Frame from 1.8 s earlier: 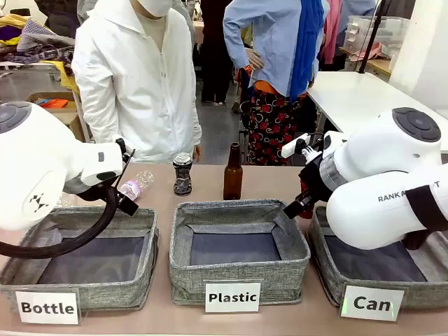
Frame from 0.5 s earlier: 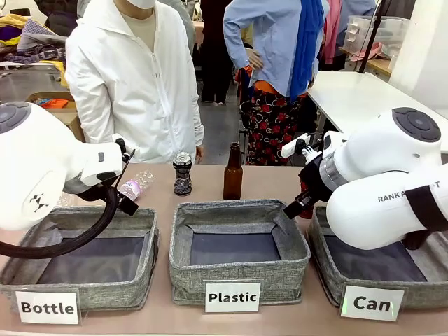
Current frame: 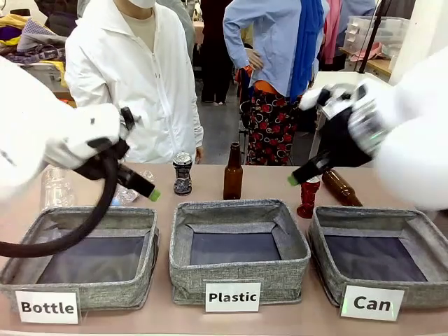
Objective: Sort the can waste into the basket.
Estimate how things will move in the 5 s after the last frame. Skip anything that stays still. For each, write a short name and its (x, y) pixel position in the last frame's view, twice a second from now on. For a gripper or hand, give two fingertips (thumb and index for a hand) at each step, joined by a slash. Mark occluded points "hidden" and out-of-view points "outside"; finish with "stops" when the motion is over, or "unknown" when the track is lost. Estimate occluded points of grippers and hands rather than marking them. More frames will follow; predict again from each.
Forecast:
brown glass bottle: (342, 190) (342, 190) (342, 190) (342, 190) (342, 190) (342, 190) (342, 190) (336, 184) (282, 140) (205, 122) (143, 133)
hand on the left: outside outside outside outside outside outside outside (137, 168)/(132, 175) (167, 158)/(164, 165) (189, 119)/(189, 134) (147, 121)/(139, 143)
hand on the right: (197, 158)/(198, 164) (198, 160)/(199, 165) (201, 160)/(203, 166) (204, 161)/(206, 167) (227, 151)/(233, 157) (281, 148)/(290, 152) (320, 174)/(340, 174) (311, 169)/(329, 167) (265, 146)/(280, 134) (197, 120)/(204, 125) (172, 128)/(170, 139)
robot's left gripper: (155, 197)/(132, 182) (5, 194)/(29, 194) outside outside stops
robot's right gripper: (319, 166)/(292, 179) (396, 153)/(393, 139) outside outside outside outside (405, 184)/(411, 205) outside outside (439, 166)/(434, 177) (373, 178)/(365, 188)

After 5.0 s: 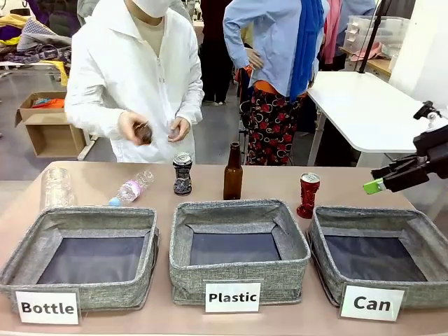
brown glass bottle: (143, 133) (112, 206) (118, 227) (124, 248) (124, 257) stops
brown glass bottle: (233, 174) (233, 174) (233, 174) (233, 174) (233, 174) (233, 174) (233, 174) (233, 174) (233, 174) (233, 174) (220, 143)
dented red can: (308, 196) (308, 196) (308, 196) (308, 196) (308, 196) (308, 196) (311, 193) (316, 189) (321, 184) (354, 176) (390, 204)
hand on the left: (147, 121)/(139, 143) (124, 191)/(97, 218) (139, 161)/(124, 180) (155, 131)/(151, 141) (163, 122)/(165, 128) (167, 125)/(170, 131) (182, 134)/(182, 142) (203, 146)/(200, 158) (223, 159)/(218, 175) (231, 166)/(229, 187) (221, 131)/(217, 154)
hand on the right: (172, 128)/(170, 139) (176, 131)/(175, 143) (182, 143)/(183, 152) (189, 155)/(191, 162) outside (195, 159)/(197, 165) outside outside outside outside (206, 166)/(208, 171)
robot's right gripper: (373, 178)/(365, 188) (371, 180)/(368, 193) (351, 182)/(355, 202) (334, 172)/(333, 188) (326, 178)/(327, 194) (313, 185)/(313, 200) (306, 186)/(306, 199) (297, 189)/(297, 192) (300, 186)/(300, 187) (321, 171)/(321, 171) (373, 218)/(373, 218)

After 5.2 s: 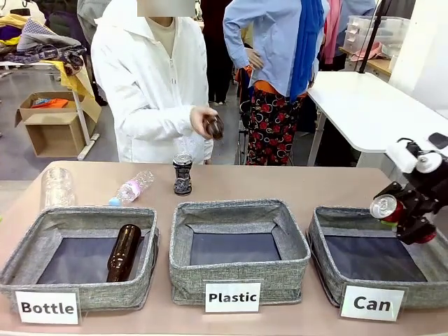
brown glass bottle: (214, 127) (146, 154) (86, 244) (100, 258) stops
dented red can: (403, 219) (383, 214) (373, 222) (356, 226) stops
small plastic bottle with blue cap: (132, 189) (132, 189) (132, 189) (132, 189) (132, 189) (132, 189) (132, 189) (132, 189) (132, 189) (132, 189) (134, 178)
hand on the left: (216, 113)/(210, 136) (153, 138)/(139, 164) (102, 221)/(69, 244) (109, 218)/(88, 237) (165, 110)/(166, 116) (166, 132)/(170, 139) (169, 133)/(173, 139) (165, 134)/(169, 140) (158, 140)/(162, 147) (137, 167)/(139, 177) (135, 175)/(137, 186)
hand on the right: (206, 166)/(208, 171) (204, 167)/(206, 172) (201, 163)/(204, 169) (197, 161)/(199, 167) (195, 162)/(197, 168) (191, 161)/(193, 167) (195, 160)/(198, 164) (194, 162)/(196, 167) stops
robot's left gripper: outside outside outside outside outside outside (56, 131)/(77, 160) (76, 150)/(82, 177) stops
robot's right gripper: (375, 230)/(375, 230) (356, 217)/(359, 228) (357, 219)/(361, 235) (363, 212)/(369, 237) (360, 202)/(363, 226) (376, 184)/(382, 190) (372, 181)/(381, 170) (372, 172)/(393, 155) stops

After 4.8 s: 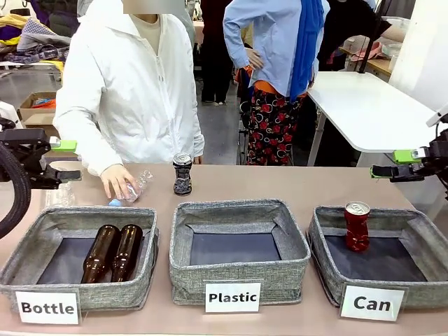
small plastic bottle with blue cap: (132, 189) (137, 162) (198, 163) (225, 223) (235, 236) (239, 242) stops
large clear plastic bottle: (58, 194) (58, 194) (58, 194) (58, 194) (58, 194) (58, 194) (58, 194) (58, 194) (58, 194) (74, 186) (115, 166)
hand on the left: (134, 183)/(139, 194) (137, 162)/(134, 175) (188, 155)/(194, 178) (224, 210)/(225, 238) (181, 154)/(179, 166) (165, 123)/(166, 129) (168, 119)/(170, 125) (162, 121)/(164, 126) (116, 155)/(109, 159) (95, 172)/(82, 180) (125, 150)/(112, 172)
robot's left gripper: (75, 148)/(81, 174) (75, 148)/(81, 174) (74, 149)/(76, 174) (88, 136)/(77, 156) (88, 140)/(77, 160) (30, 132)/(25, 159) (86, 136)/(73, 156) (159, 144)/(137, 147) (163, 161)/(148, 159) (167, 161)/(152, 157) (117, 146)/(115, 142)
robot's right gripper: (372, 173)/(393, 155) (356, 171)/(370, 157) (326, 166)/(329, 159) stops

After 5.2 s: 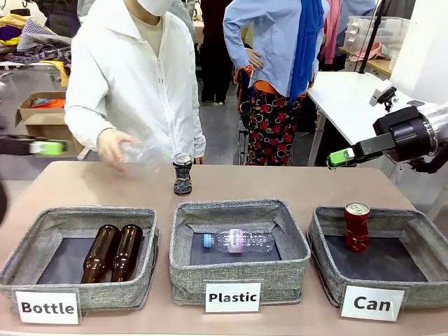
large clear plastic bottle: (132, 158) (212, 185) (235, 248) (234, 257) stops
hand on the left: (137, 141)/(125, 169) (208, 174)/(206, 183) (234, 224)/(244, 240) (214, 166)/(217, 175) (183, 106)/(182, 114) outside outside outside outside outside outside
hand on the right: (197, 163)/(199, 169) (195, 161)/(197, 167) (188, 158)/(190, 164) (190, 159)/(192, 165) (192, 160)/(194, 165) (192, 160)/(194, 165) (192, 159)/(194, 164) (191, 159)/(193, 164) (192, 159)/(194, 164) stops
robot's left gripper: (64, 150)/(71, 145) outside (16, 148)/(35, 145) (46, 143)/(58, 141) (43, 153)/(53, 150) (135, 150)/(132, 140) (160, 161)/(159, 148) (168, 172)/(165, 159) (179, 180)/(176, 167) (189, 180)/(186, 166) (193, 176)/(192, 173)

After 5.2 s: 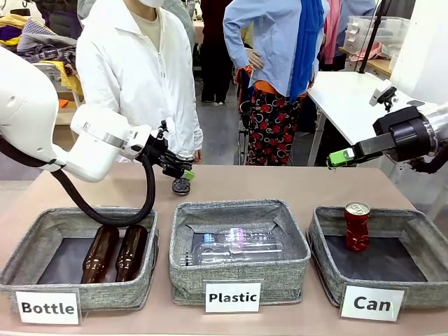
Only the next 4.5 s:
dented black can: (183, 173) (171, 149) (152, 149) (132, 150) (208, 157) (348, 170) (407, 213) (410, 218) (399, 217) (395, 227)
robot's left gripper: (193, 178)/(192, 171) (190, 157)/(189, 156) (159, 135)/(159, 135) (149, 154)/(149, 154) (219, 156)/(219, 156) (387, 166)/(387, 166) (440, 242)/(440, 242) (442, 236)/(442, 236) (405, 232)/(404, 230) (411, 245)/(399, 215)
robot's right gripper: (328, 166)/(330, 159) (328, 166)/(331, 158) (328, 166)/(331, 158) (328, 166)/(331, 158) (339, 172)/(340, 164) outside outside outside stops

